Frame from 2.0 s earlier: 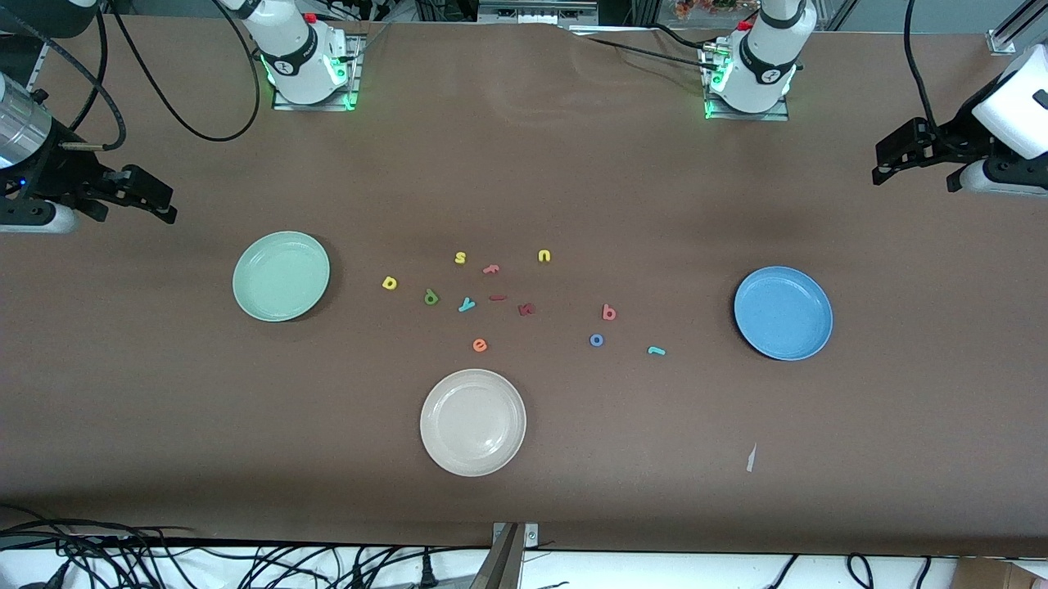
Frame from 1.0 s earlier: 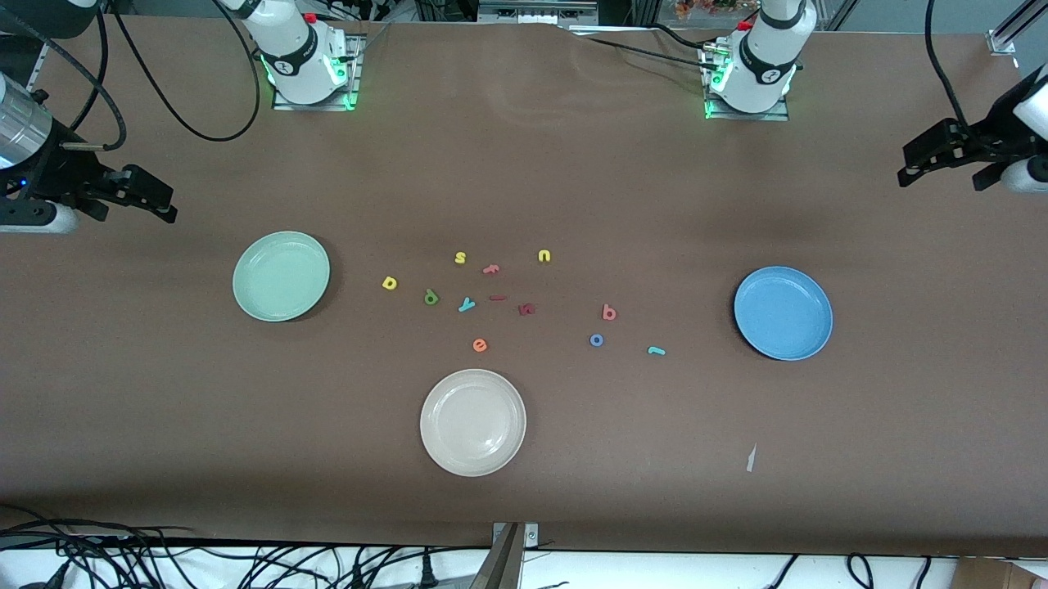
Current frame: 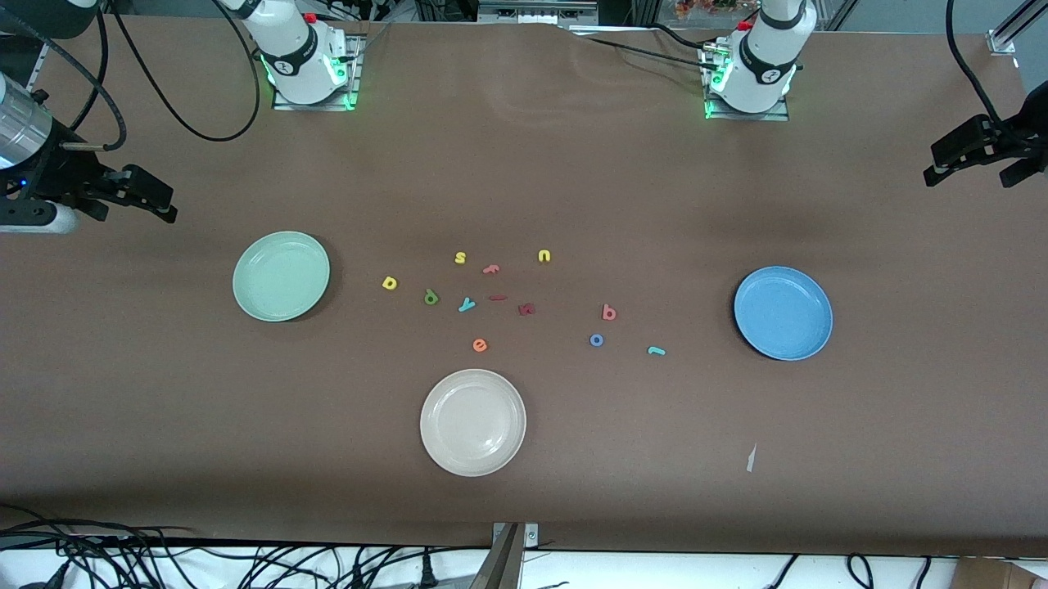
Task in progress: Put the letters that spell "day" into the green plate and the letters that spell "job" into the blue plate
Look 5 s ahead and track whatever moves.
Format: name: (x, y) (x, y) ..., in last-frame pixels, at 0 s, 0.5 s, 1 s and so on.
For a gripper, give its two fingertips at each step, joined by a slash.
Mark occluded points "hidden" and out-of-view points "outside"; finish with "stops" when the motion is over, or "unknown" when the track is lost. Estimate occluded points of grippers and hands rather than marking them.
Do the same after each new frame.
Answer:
robot's left gripper: (929, 179)/(1000, 180) (924, 179)/(995, 181) (899, 188)/(969, 191) (900, 190)/(969, 193) (900, 190)/(969, 193) (899, 190)/(969, 193) (895, 194)/(965, 198) (895, 195)/(965, 200) (894, 197)/(964, 201) stops
robot's right gripper: (108, 215)/(171, 217) (108, 215)/(171, 217) (109, 215)/(171, 217) (110, 213)/(172, 215) (110, 213)/(172, 215) (110, 213)/(172, 215) (110, 213)/(172, 215) (110, 213)/(172, 215) (113, 213)/(175, 215) (199, 252)/(255, 249) (330, 277)/(377, 289)

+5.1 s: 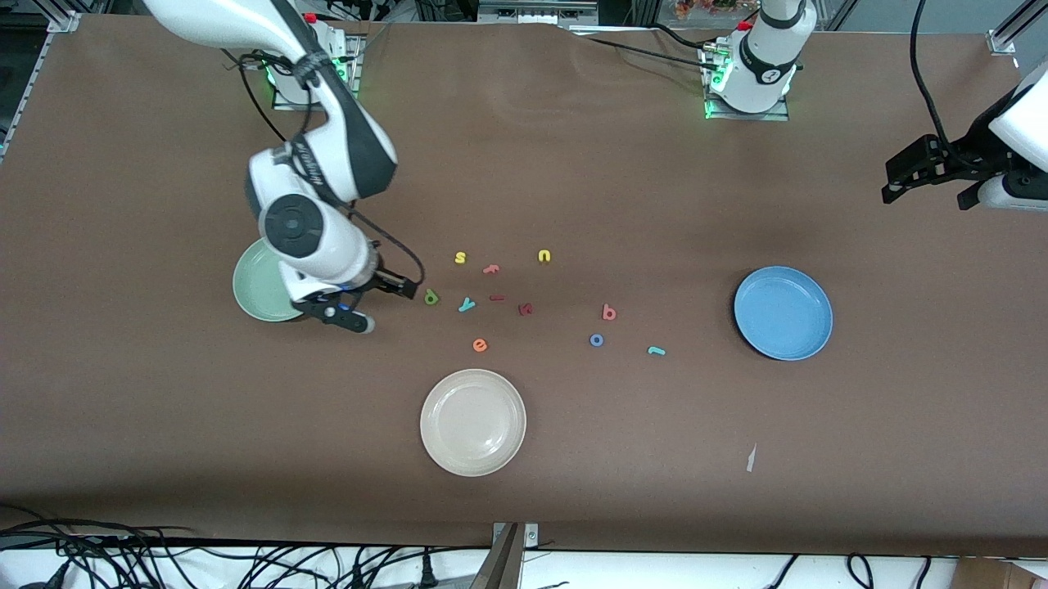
teal letter y: (467, 304) (467, 304) (467, 304) (467, 304) (467, 304) (467, 304) hidden hidden hidden hidden (293, 273)
robot's left gripper: (886, 196)/(956, 202) (869, 198)/(938, 206) (793, 214)/(856, 228) (722, 286)/(774, 301) (678, 333)/(724, 347) (645, 341)/(687, 356) (636, 339)/(677, 354) (640, 341)/(673, 354) (640, 343)/(670, 354) (648, 349)/(663, 355) (722, 346)/(739, 350)
robot's right gripper: (358, 275)/(402, 291) (421, 285)/(452, 306) (450, 286)/(475, 307) (458, 293)/(476, 310) (460, 296)/(473, 308) (461, 298)/(469, 305) (397, 288)/(408, 294) (283, 271)/(295, 273) (274, 261)/(305, 267) (333, 273)/(375, 284) (368, 281)/(400, 295)

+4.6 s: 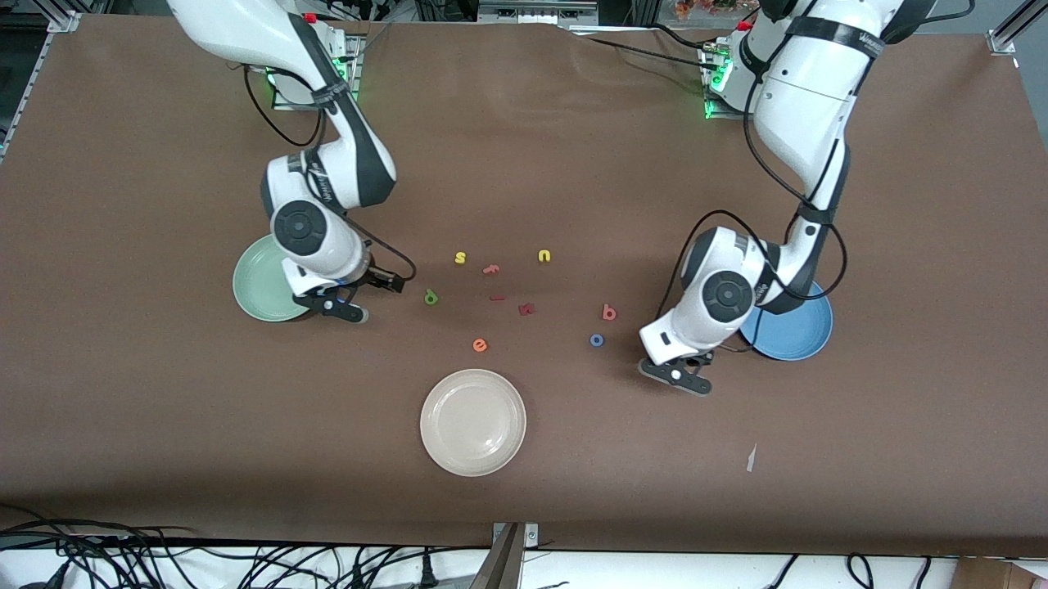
robot's left gripper: (657, 353)/(673, 359) (742, 331)/(760, 335) (766, 289)/(795, 296) (710, 301)/(753, 314) (620, 293)/(660, 312) (600, 307)/(638, 324) (589, 305)/(625, 322) (596, 309)/(623, 321) (604, 313)/(618, 319) (633, 321)/(645, 325) (742, 317)/(756, 322)
robot's right gripper: (350, 273)/(391, 287) (372, 281)/(400, 293) (384, 284)/(396, 289) (361, 288)/(373, 292) (276, 271)/(289, 273) (256, 258)/(288, 263) (325, 276)/(369, 285) (406, 294)/(442, 316) (419, 292)/(444, 311) (423, 290)/(441, 306) (427, 293)/(438, 303)

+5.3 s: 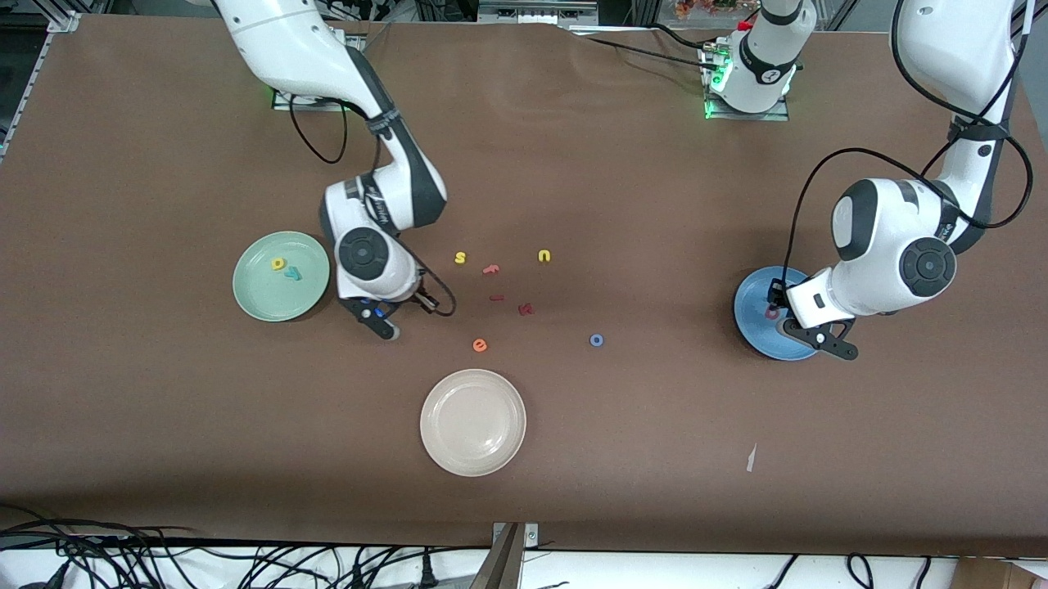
blue letter o: (596, 340) (596, 340) (596, 340) hidden hidden hidden hidden hidden hidden hidden (799, 311)
robot's left gripper: (774, 304)/(790, 311) (735, 302)/(771, 320) (642, 310)/(678, 330) (588, 322)/(625, 337) (582, 334)/(617, 348) (576, 330)/(609, 342) (586, 337)/(600, 342) (664, 357)/(678, 360) (759, 306)/(771, 310) (777, 291)/(800, 299) (784, 295)/(827, 309)
robot's right gripper: (407, 288)/(419, 298) (288, 275)/(305, 280) (265, 271)/(296, 277) (235, 273)/(284, 277) (174, 242)/(232, 241) (165, 224)/(224, 218) (133, 221)/(193, 216) (96, 205)/(157, 204) stops

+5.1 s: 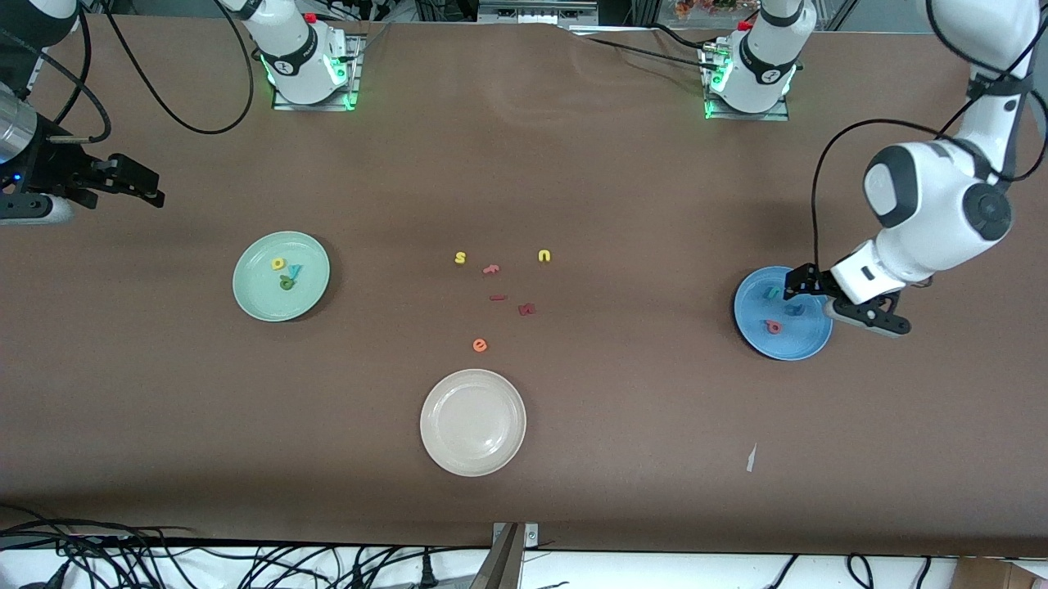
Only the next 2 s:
robot's left gripper: (788, 296)/(832, 310) (857, 233)/(918, 253) (888, 163)/(957, 178) (880, 166)/(948, 177) (877, 163)/(946, 175)

